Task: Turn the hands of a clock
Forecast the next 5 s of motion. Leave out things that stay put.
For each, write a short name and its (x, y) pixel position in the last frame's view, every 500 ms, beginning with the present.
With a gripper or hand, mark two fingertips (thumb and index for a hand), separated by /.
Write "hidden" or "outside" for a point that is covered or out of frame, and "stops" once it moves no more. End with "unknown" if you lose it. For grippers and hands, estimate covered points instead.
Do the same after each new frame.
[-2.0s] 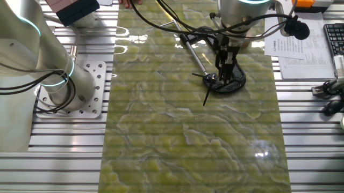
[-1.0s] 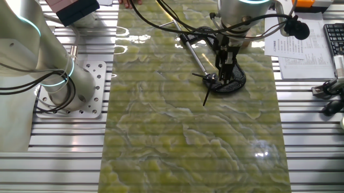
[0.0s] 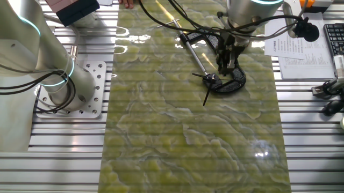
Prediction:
gripper: (218, 59)/(220, 74) (218, 66)/(218, 68) (218, 67)/(218, 67) (220, 73)/(220, 73) (220, 84)/(220, 84) (218, 92)/(218, 92) (216, 98)/(216, 98) (215, 99)/(215, 99) (215, 100)/(215, 100) (213, 100)/(213, 100) (209, 100)/(209, 100)

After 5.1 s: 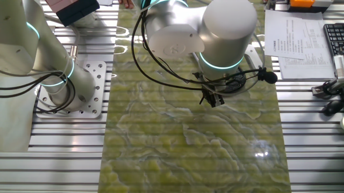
long black clock hand: (206, 91) (205, 90) (203, 89) (201, 87) (200, 86) (199, 81) (199, 78) (200, 73) stops
human hand: (139, 2)/(131, 8) (139, 2)/(131, 8) (139, 2)/(131, 8) (139, 2)/(131, 8) (139, 2)/(131, 8) (139, 2)/(131, 8) (139, 2)/(131, 8) (139, 2)/(131, 8) (142, 6)/(135, 12) (162, 32)/(155, 39) (188, 67)/(181, 75)
gripper: (208, 100)/(208, 100) (207, 100)/(207, 100) (203, 96)/(203, 96) (201, 93)/(201, 93) (201, 91)/(201, 91) (201, 85)/(201, 85) (201, 82)/(201, 82) (201, 79)/(201, 79) (202, 76)/(202, 76) (203, 75)/(203, 75) (202, 82)/(202, 82)

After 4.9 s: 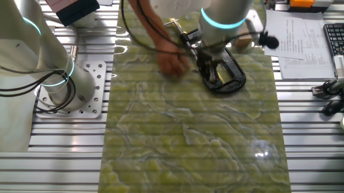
long black clock hand: (200, 72) (205, 80) (209, 88) (212, 93) stops
gripper: (202, 80)/(202, 80) (206, 89)/(206, 89) (213, 95)/(213, 95) (214, 95)/(214, 95) (216, 97)/(216, 97) (219, 100)/(219, 100) (219, 102)/(219, 102) (220, 104)/(220, 104) (217, 105)/(217, 105) (215, 105)/(215, 105) (214, 104)/(214, 104)

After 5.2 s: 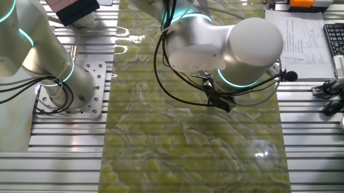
long black clock hand: (211, 92) (209, 92) (207, 91) (204, 90) (202, 88) (200, 86) (199, 83) (198, 80) (199, 75) (200, 72) (200, 72)
gripper: (213, 104)/(213, 104) (211, 103)/(211, 103) (208, 99)/(208, 99) (205, 97)/(205, 97) (203, 93)/(203, 93) (202, 89)/(202, 89) (200, 88)/(200, 88) (200, 86)/(200, 86) (200, 82)/(200, 82) (200, 78)/(200, 78) (201, 77)/(201, 77)

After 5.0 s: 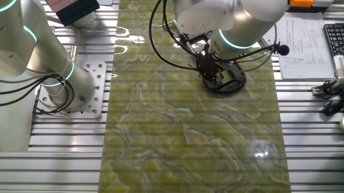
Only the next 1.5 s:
gripper: (201, 77)/(201, 77) (202, 74)/(202, 74) (209, 75)/(209, 75) (227, 80)/(227, 80)

